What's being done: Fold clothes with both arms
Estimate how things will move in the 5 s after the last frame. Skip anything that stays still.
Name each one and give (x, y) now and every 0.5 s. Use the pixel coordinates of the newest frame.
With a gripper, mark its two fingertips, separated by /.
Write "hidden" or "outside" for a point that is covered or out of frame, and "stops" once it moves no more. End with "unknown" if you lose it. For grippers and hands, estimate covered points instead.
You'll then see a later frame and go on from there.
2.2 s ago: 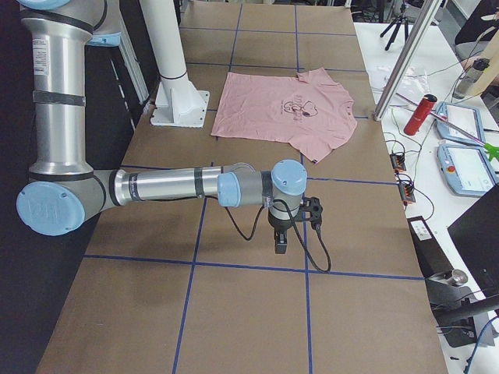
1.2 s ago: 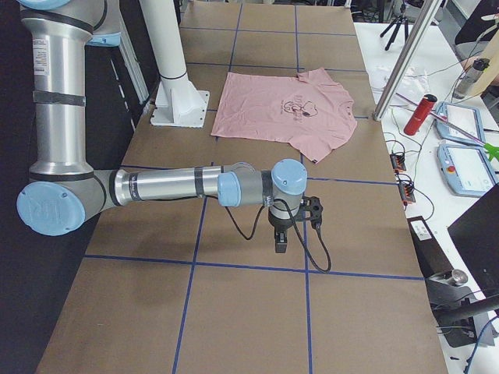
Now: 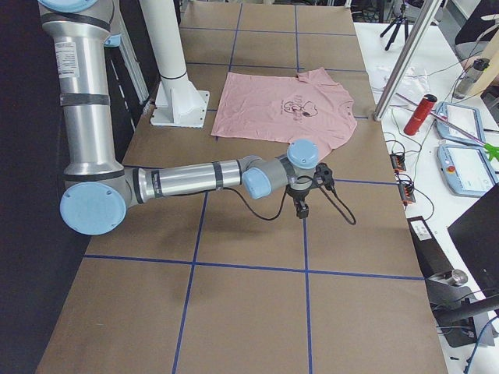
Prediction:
robot's left gripper: outside outside outside outside outside outside outside outside outside outside/(296, 1) (310, 36)/(311, 42)
robot's right gripper: (290, 194)/(298, 216) (310, 154)/(311, 173) (314, 146)/(310, 162) (315, 152)/(311, 165) (317, 155)/(314, 164) (316, 157)/(315, 160) (318, 148)/(318, 148) (318, 126)/(317, 127) (319, 117)/(317, 122) (318, 102)/(312, 116) (309, 109)/(303, 126)

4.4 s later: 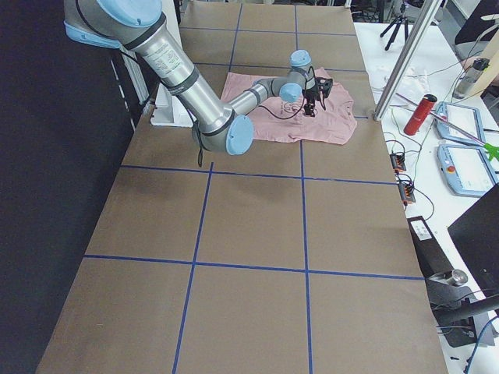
robot's left gripper: outside (308, 31)/(309, 36) (319, 53)/(320, 60) (319, 62)/(320, 68) (320, 66)/(321, 72) (321, 70)/(321, 70) (324, 70)/(324, 70) (324, 86)/(324, 86) (327, 88)/(327, 88) (318, 77)/(320, 81) (306, 72)/(308, 76)
robot's right gripper: (319, 103)/(313, 117) (311, 107)/(304, 124) (306, 111)/(300, 129) (305, 110)/(299, 128) (305, 111)/(299, 129) (305, 112)/(299, 130) (305, 112)/(299, 130) (305, 112)/(299, 130) (304, 112)/(298, 129) (293, 102)/(287, 119) (252, 101)/(245, 115)

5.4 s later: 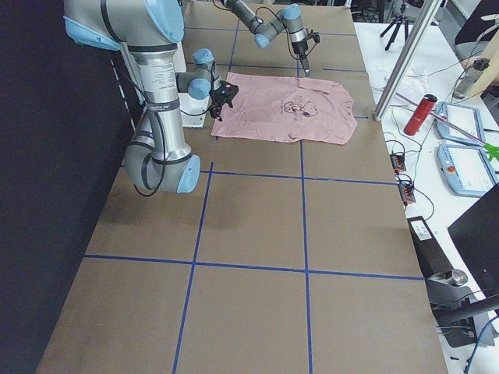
robot's left gripper: (305, 72)/(307, 77) (305, 73)/(307, 77) (305, 73)/(307, 78) (305, 73)/(307, 77) (305, 73)/(307, 77) (303, 70)/(305, 74) (270, 58)/(273, 61) (242, 64)/(245, 67) (235, 70)/(237, 73) (231, 72)/(233, 76) (230, 75)/(230, 76)
robot's right gripper: (229, 110)/(220, 122) (220, 125)/(211, 132) (218, 129)/(210, 135) (217, 130)/(210, 136) (216, 132)/(212, 135) (215, 130)/(215, 130) stops

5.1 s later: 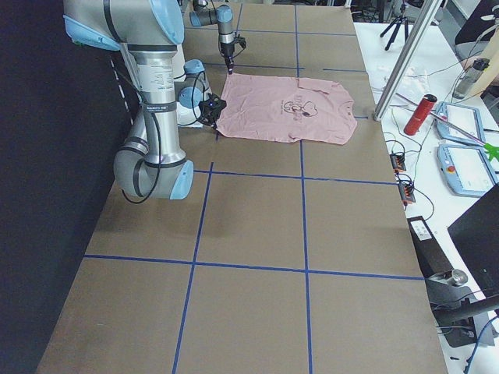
pink Snoopy T-shirt: (285, 110) (281, 110) (278, 110) (282, 111) (293, 111) (304, 111) (306, 111) stops
robot's left gripper: (230, 75)/(230, 75) (223, 77)/(223, 77) (217, 74)/(217, 75) (240, 72)/(240, 72) (281, 73)/(282, 73) (308, 67)/(308, 67) (319, 68)/(319, 68) (322, 71)/(322, 71) (323, 74)/(323, 74) (322, 73)/(323, 74) (318, 71)/(319, 72)
robot's right gripper: (216, 129)/(215, 129) (213, 131)/(213, 132) (207, 132)/(207, 132) (236, 124)/(236, 124) (281, 126)/(281, 126) (315, 131)/(315, 131) (329, 132)/(329, 132) (335, 135)/(335, 136) (335, 140)/(334, 140) (336, 137)/(334, 139) (335, 129)/(333, 134)

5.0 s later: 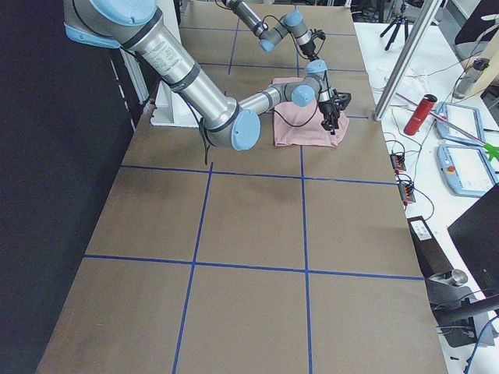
pink Snoopy T-shirt: (309, 112) (309, 112) (309, 112) (309, 112) (306, 113) (285, 120) (264, 128) (245, 134) stops
robot's left gripper: (318, 71)/(319, 72) (316, 72)/(318, 73) (315, 72)/(317, 73) (315, 72)/(317, 73) (316, 71)/(318, 72) (316, 70)/(318, 71) (316, 70)/(318, 70) (312, 70)/(314, 70) (304, 67)/(308, 65) (272, 68)/(279, 66) (254, 84)/(260, 87)
robot's right gripper: (336, 130)/(333, 135) (303, 124)/(297, 132) (279, 131)/(271, 139) (283, 137)/(274, 145) (285, 138)/(278, 145) (280, 139)/(280, 139) (246, 132)/(246, 132) (198, 120)/(197, 121) (207, 117)/(198, 127) (255, 105)/(242, 120) (281, 108)/(269, 124)

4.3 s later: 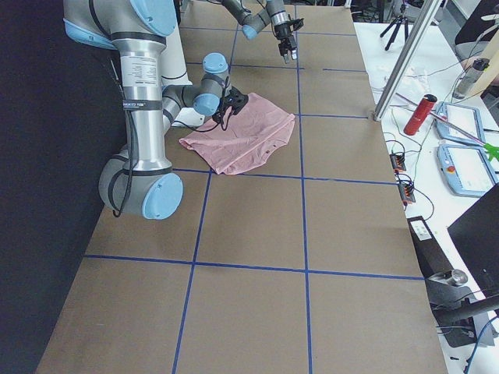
pink Snoopy T-shirt: (242, 135) (242, 135) (242, 135) (242, 135) (242, 135) (242, 135) (242, 135) (242, 135) (242, 135) (245, 133) (269, 121)
robot's left gripper: (289, 64)/(295, 61) (258, 79)/(265, 81) (253, 83)/(259, 86) (250, 83)/(257, 87) (248, 88)/(254, 93) (249, 90)/(255, 94) (251, 92)/(255, 97) (251, 93)/(255, 97) (252, 95)/(254, 97) (260, 91)/(260, 91) (300, 85)/(300, 85)
robot's right gripper: (234, 109)/(221, 123) (275, 105)/(263, 121) (282, 106)/(271, 122) stops

